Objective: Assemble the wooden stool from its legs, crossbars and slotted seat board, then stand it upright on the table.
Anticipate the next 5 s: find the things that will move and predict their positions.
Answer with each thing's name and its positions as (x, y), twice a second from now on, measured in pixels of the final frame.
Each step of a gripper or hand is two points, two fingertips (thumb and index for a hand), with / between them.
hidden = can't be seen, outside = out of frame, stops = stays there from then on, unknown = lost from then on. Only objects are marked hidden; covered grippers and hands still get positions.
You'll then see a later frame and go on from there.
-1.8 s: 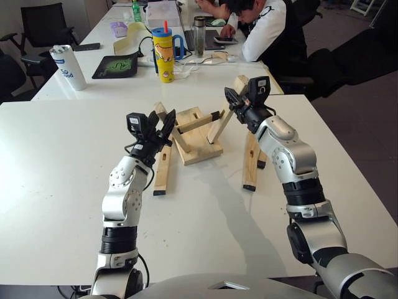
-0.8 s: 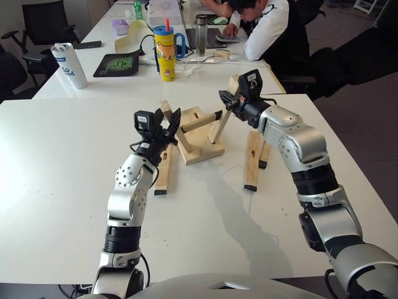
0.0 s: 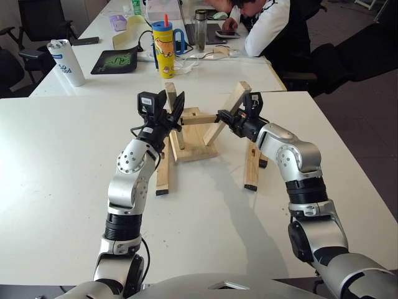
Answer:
wooden stool leg: (175, 116) (172, 121) (170, 124) (169, 125) (167, 126) (169, 126) (172, 126) (172, 125) (167, 125) (162, 124) (161, 123)
wooden stool leg: (227, 113) (225, 113) (224, 113) (223, 114) (221, 114) (222, 114) (225, 114) (225, 114) (221, 116) (216, 118) (215, 118)
short wooden crossbar with black ends: (199, 120) (197, 122) (196, 124) (195, 124) (193, 124) (194, 125) (197, 125) (197, 125) (193, 125) (189, 126) (187, 125)
left gripper: (165, 90)/(184, 92) (163, 108)/(180, 110) (160, 101)/(177, 103) (156, 76)/(175, 79) (153, 51)/(172, 55) (153, 51)/(172, 55) (157, 68)/(173, 70) (157, 80)/(172, 81) (154, 82)/(169, 83) (150, 85)/(165, 86) (150, 86)/(165, 87)
right gripper: (218, 111)/(234, 107) (216, 112)/(232, 108) (219, 96)/(235, 93) (226, 70)/(242, 68) (233, 43)/(248, 43) (233, 35)/(246, 36) (227, 41)/(238, 42) (222, 46)/(231, 49) (218, 53)/(225, 56) (214, 60)/(220, 64) (217, 63)/(220, 70)

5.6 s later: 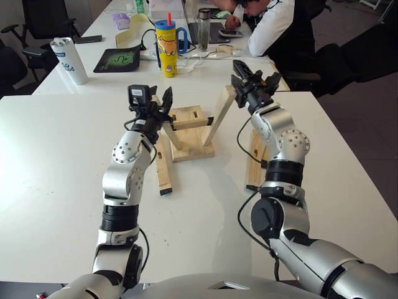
slotted wooden seat board: (190, 133) (191, 133) (191, 132) (191, 132) (192, 130) (191, 131) (187, 139) (184, 147) (184, 145) (178, 153) (178, 153)
wooden stool leg: (166, 123) (170, 123) (170, 122) (170, 121) (169, 119) (166, 118) (154, 114) (142, 111) (141, 109) (139, 110) (138, 110)
wooden stool leg: (220, 115) (222, 113) (221, 111) (221, 111) (221, 112) (216, 115) (192, 127) (167, 140) (159, 136) (140, 143) (138, 143)
short wooden crossbar with black ends: (192, 123) (195, 122) (195, 121) (195, 121) (195, 120) (190, 120) (173, 123) (155, 125) (151, 123) (142, 129) (141, 129)
wooden stool leg: (162, 164) (159, 164) (158, 164) (157, 164) (157, 164) (154, 164) (146, 164) (137, 165) (134, 167) (132, 168) (131, 168)
left gripper: (156, 86)/(171, 87) (163, 85)/(177, 87) (159, 81)/(173, 82) (151, 64)/(169, 64) (149, 53)/(166, 56) (133, 55)/(140, 62) (122, 77)/(133, 81) (110, 98)/(125, 100) (112, 108)/(127, 109) (108, 120)/(123, 119) (107, 135)/(121, 136)
right gripper: (234, 60)/(233, 75) (248, 57)/(249, 67) outside (203, 63)/(218, 59) (203, 61)/(217, 57) (209, 46)/(219, 48) (190, 90)/(199, 87) (172, 134)/(180, 125) (194, 119)/(203, 111) (167, 148)/(173, 132) (205, 138)/(211, 127)

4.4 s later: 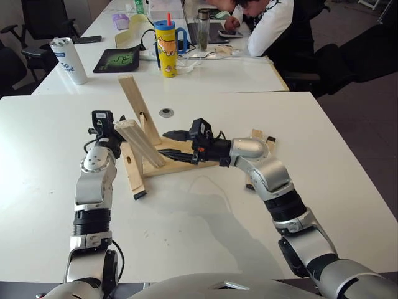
slotted wooden seat board: (178, 153) (178, 153) (182, 157) (198, 172) (202, 166) stops
wooden stool leg: (139, 110) (137, 110) (152, 110) (208, 110) (225, 109) stops
wooden stool leg: (140, 143) (138, 143) (143, 139) (162, 124) (175, 112) stops
short wooden crossbar with black ends: (142, 129) (141, 129) (150, 128) (187, 121) (200, 115) stops
short wooden crossbar with black ends: (268, 153) (268, 153) (268, 153) (268, 153) (268, 153) (268, 153) (268, 153) (268, 153) (267, 152) (270, 120) (254, 32)
left gripper: (109, 117)/(124, 115) (104, 133)/(118, 133) (116, 142)/(130, 144) (115, 138)/(130, 139) (112, 136)/(127, 136) (108, 139)/(123, 140) (109, 146)/(124, 147) (113, 148)/(127, 149) (113, 148)/(128, 149) (120, 136)/(133, 136) (150, 100)/(157, 95)
right gripper: (158, 151)/(163, 135) (205, 135)/(211, 124) (208, 158)/(211, 146) (209, 193)/(207, 179) (203, 167)/(206, 155) (230, 121)/(240, 116) (251, 136)/(264, 132) (264, 147)/(277, 145) (263, 149)/(275, 147) (263, 118)/(276, 117) (244, 24)/(260, 20)

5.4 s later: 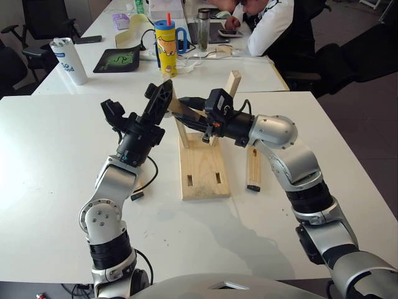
wooden stool leg: (132, 168) (132, 168) (132, 168) (132, 168) (132, 168) (132, 168) (130, 168) (130, 168) (127, 168) (124, 169) (122, 169)
short wooden crossbar with black ends: (175, 106) (172, 107) (142, 123) (116, 138) (108, 148) (112, 150) (108, 145) (111, 153) (111, 152) stops
left gripper: (165, 85)/(171, 80) (159, 85)/(165, 82) (123, 105)/(130, 103) (91, 124)/(99, 122) (82, 135)/(90, 133) (86, 136)/(94, 134) (80, 132)/(88, 130) (85, 138)/(93, 137) (90, 137)/(98, 135) (96, 136)/(103, 133) (95, 120)/(101, 116)
right gripper: (172, 114)/(178, 99) (169, 115)/(175, 101) (200, 88)/(211, 79) (224, 72)/(239, 68) (223, 95)/(238, 91) (224, 95)/(238, 91) stops

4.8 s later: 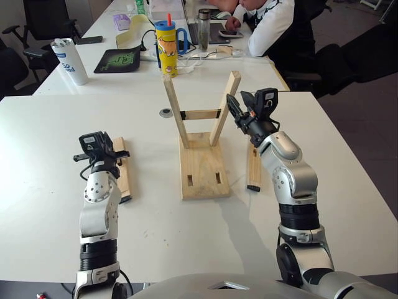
wooden stool leg: (122, 169) (121, 169) (121, 169) (121, 169) (121, 169) (121, 169) (123, 168) (123, 168) (126, 165) (142, 124) (164, 75)
short wooden crossbar with black ends: (113, 150) (112, 149) (112, 149) (113, 149) (113, 149) (114, 149) (115, 148) (114, 148) (117, 147) (123, 112) (136, 69)
left gripper: (99, 135)/(106, 132) (87, 96)/(94, 93) (75, 57)/(82, 53) (89, 84)/(96, 80) (68, 81)/(76, 78) (60, 100)/(72, 98) (98, 172)/(115, 172) (106, 172)/(124, 171) (117, 175)/(133, 175) (127, 142)/(144, 145) (143, 101)/(164, 109)
right gripper: (227, 94)/(241, 91) (227, 94)/(241, 91) (227, 95)/(241, 91) (226, 94)/(240, 90) (225, 93)/(239, 89) (225, 92)/(240, 89) (225, 93)/(239, 89) (223, 94)/(237, 90) (222, 94)/(236, 90) (209, 76)/(220, 78) (191, 50)/(197, 60)

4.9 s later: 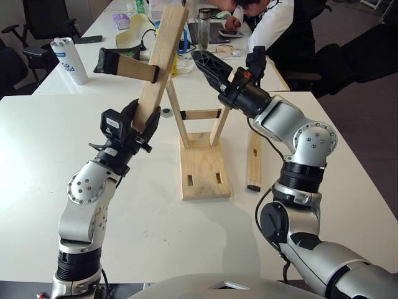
slotted wooden seat board: (203, 165) (203, 165) (203, 165) (203, 165) (203, 165) (203, 165) (203, 165) (203, 164) (203, 156) (201, 140) (203, 140)
wooden stool leg: (225, 108) (225, 108) (225, 108) (225, 108) (225, 108) (225, 108) (225, 108) (225, 107) (225, 100) (224, 88) (226, 88)
wooden stool leg: (176, 111) (176, 111) (176, 111) (176, 111) (176, 111) (176, 111) (176, 111) (176, 110) (178, 103) (180, 89) (182, 89)
short wooden crossbar with black ends: (201, 114) (201, 114) (201, 114) (201, 114) (201, 114) (201, 114) (201, 114) (201, 113) (201, 106) (202, 93) (204, 93)
wooden stool leg: (159, 72) (188, 90) (189, 92) (190, 93) (227, 90) (244, 118) (243, 125) (241, 125) (241, 121) (248, 110) (251, 121)
short wooden crossbar with black ends: (129, 66) (165, 82) (163, 87) (165, 82) (203, 82) (220, 117) (220, 125) (218, 124) (218, 119) (223, 105) (226, 114)
left gripper: (138, 99)/(160, 107) (162, 107)/(180, 120) (163, 108)/(181, 122) (162, 104)/(183, 122) (171, 136)/(188, 153) (179, 164)/(194, 182) (186, 171)/(198, 189) (190, 173)/(200, 191) (190, 167)/(199, 185) (189, 141)/(201, 157) (178, 143)/(192, 158)
right gripper: (192, 52)/(197, 61) (191, 41)/(198, 54) (195, 46)/(202, 57) (200, 50)/(206, 60) (237, 54)/(244, 64) (250, 86)/(257, 94) (248, 94)/(255, 102) (245, 94)/(253, 101) (246, 91)/(254, 98) (258, 83)/(267, 91) (262, 97)/(271, 104)
human hand: (237, 27)/(233, 31) (236, 27)/(232, 31) (236, 27)/(232, 31) (237, 27)/(233, 31) (238, 27)/(235, 31) (237, 27)/(233, 31) (238, 27)/(233, 31) (238, 27)/(234, 31) (238, 27)/(233, 31) (234, 26)/(229, 30) (229, 25)/(220, 26)

